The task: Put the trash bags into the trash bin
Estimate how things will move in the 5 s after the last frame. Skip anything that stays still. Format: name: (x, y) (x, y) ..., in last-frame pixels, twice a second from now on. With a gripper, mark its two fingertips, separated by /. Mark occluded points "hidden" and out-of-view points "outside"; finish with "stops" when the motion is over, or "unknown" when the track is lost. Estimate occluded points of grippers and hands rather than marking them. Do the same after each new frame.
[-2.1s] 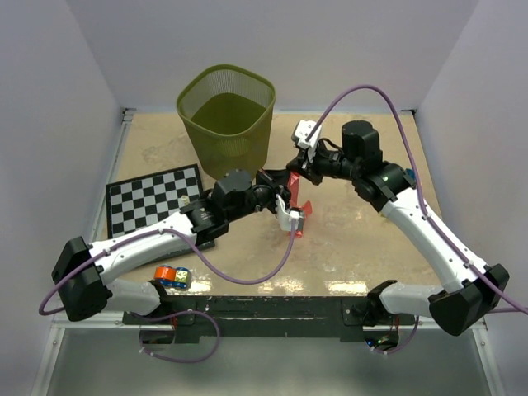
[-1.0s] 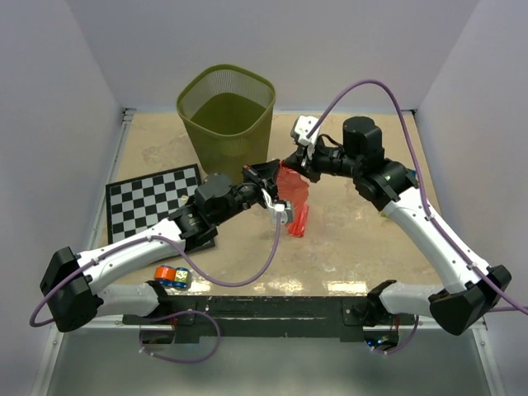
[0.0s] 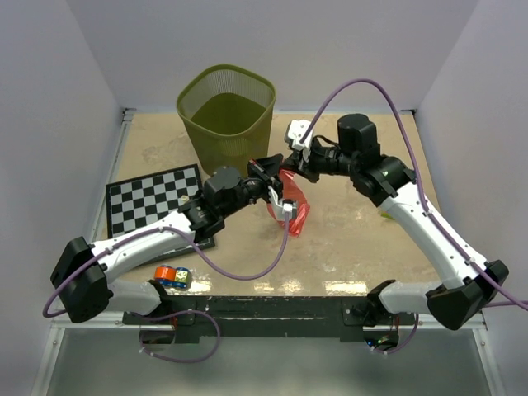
robot's left gripper: (283, 157)/(283, 157) (288, 159)/(288, 159) (288, 160)/(288, 160) (291, 166)/(291, 166) (288, 169)/(288, 169) (284, 157)/(284, 157) (286, 159)/(286, 159) stops
robot's right gripper: (281, 165)/(281, 165) (283, 169)/(283, 169) (283, 179)/(283, 179) (288, 169)/(288, 169) (287, 162)/(287, 162) (288, 174)/(288, 174) (283, 170)/(283, 170) (287, 179)/(287, 179) (290, 168)/(290, 168) (288, 168)/(288, 167) (290, 177)/(290, 177)

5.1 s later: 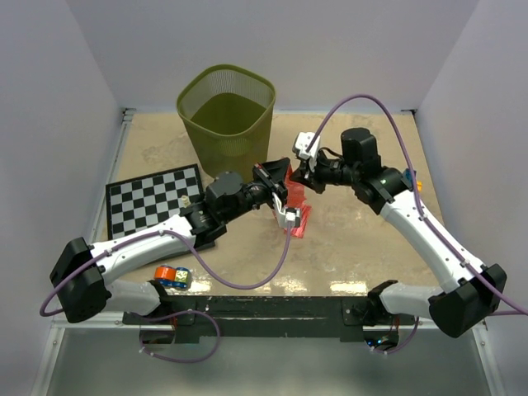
robot's left gripper: (289, 160)/(289, 160) (288, 164)/(288, 164) (286, 173)/(286, 173) (283, 158)/(283, 158) (289, 166)/(289, 166) (284, 163)/(284, 163) (275, 167)/(275, 167) (274, 165)/(274, 165) (275, 164)/(275, 164) (278, 163)/(278, 163) (276, 160)/(276, 161)
robot's right gripper: (290, 177)/(290, 177) (288, 174)/(288, 174) (288, 165)/(288, 165) (286, 176)/(286, 176) (287, 171)/(287, 171) (289, 178)/(290, 174) (310, 157)/(315, 142) (297, 181)/(297, 164) (288, 182)/(286, 166) (280, 176)/(280, 164) (278, 168)/(278, 168)

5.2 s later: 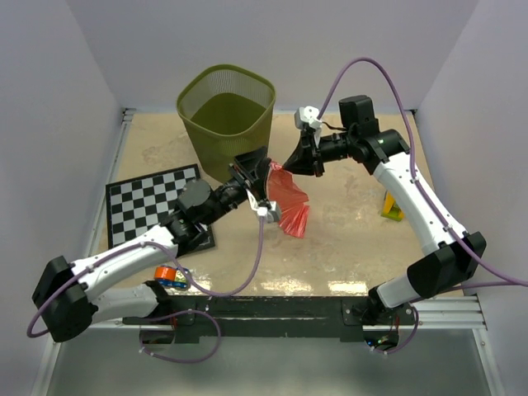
robot's left gripper: (267, 148)/(271, 159) (272, 165)/(274, 172) (278, 170)/(281, 178) (284, 171)/(285, 174) (276, 169)/(276, 169) (274, 166)/(278, 174) (287, 172)/(287, 172) (281, 167)/(281, 167) (280, 168)/(282, 173) (286, 173)/(286, 173) (282, 165)/(282, 165)
robot's right gripper: (281, 170)/(281, 170) (282, 171)/(282, 171) (284, 168)/(284, 168) (284, 169)/(284, 169) (286, 168)/(286, 168) (287, 167)/(287, 167) (287, 170)/(287, 166) (287, 171)/(287, 171) (288, 173)/(288, 170) (283, 173)/(283, 168) (285, 173)/(287, 158)

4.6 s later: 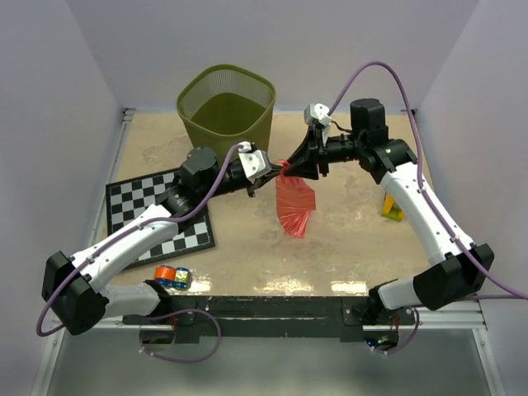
robot's left gripper: (284, 169)/(284, 169) (281, 164)/(281, 164) (280, 161)/(280, 161) (278, 158)/(281, 164) (286, 162)/(288, 167) (280, 162)/(280, 162) (274, 162)/(274, 162) (281, 165)/(281, 167) (281, 162)/(281, 162) (276, 159)/(276, 159) (274, 158)/(278, 168)
robot's right gripper: (284, 173)/(284, 165) (286, 169)/(287, 159) (282, 160)/(282, 160) (286, 162)/(286, 161) (282, 167)/(282, 166) (283, 164)/(283, 164) (285, 165)/(285, 165) (280, 173)/(280, 171) (278, 174)/(278, 168) (279, 161)/(279, 161) (280, 164)/(280, 163)

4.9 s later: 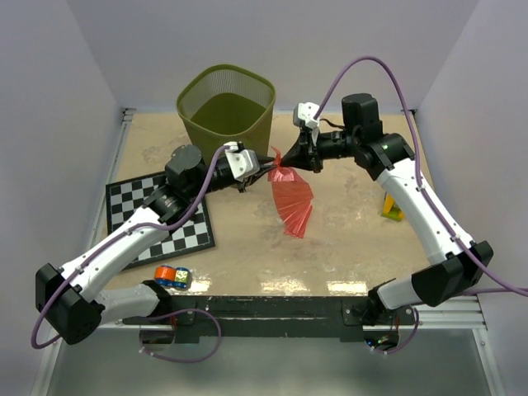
robot's left gripper: (274, 159)/(276, 164) (278, 166)/(278, 166) (271, 160)/(271, 160) (274, 160)/(274, 160) (273, 160)/(273, 160) (272, 158)/(272, 158) (270, 165)/(271, 174) (270, 163)/(271, 166) (257, 155)/(259, 161) (265, 163)/(266, 168) (266, 166)/(266, 166)
robot's right gripper: (280, 162)/(280, 162) (278, 165)/(278, 165) (288, 155)/(288, 155) (275, 163)/(276, 151) (271, 162)/(271, 153) (272, 159)/(272, 156) (271, 163)/(271, 161) stops

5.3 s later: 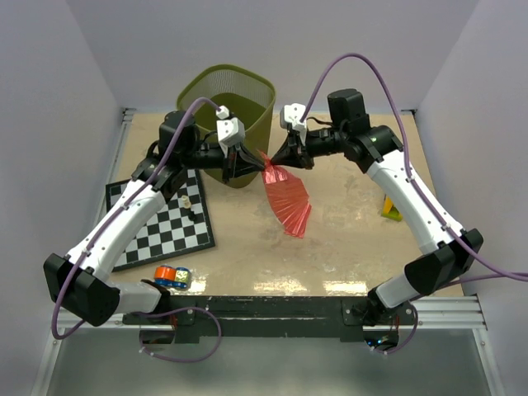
red plastic trash bag: (287, 196) (285, 194) (283, 190) (282, 189) (281, 189) (280, 189) (281, 189) (291, 181) (289, 185) stops
robot's left gripper: (265, 167)/(265, 167) (265, 161)/(265, 161) (268, 154)/(268, 154) (267, 156)/(267, 156) (265, 159)/(265, 159) (267, 157)/(267, 157) (267, 156)/(267, 156) (264, 158)/(264, 158) (262, 141)/(265, 148) (268, 144)/(270, 153) (272, 150)/(272, 150)
robot's right gripper: (272, 161)/(272, 160) (275, 164)/(276, 152) (268, 160)/(269, 151) (268, 156)/(268, 156) (277, 156)/(278, 148) (267, 164)/(267, 153) (265, 160)/(266, 157) (278, 141)/(278, 141) (273, 152)/(273, 151) stops

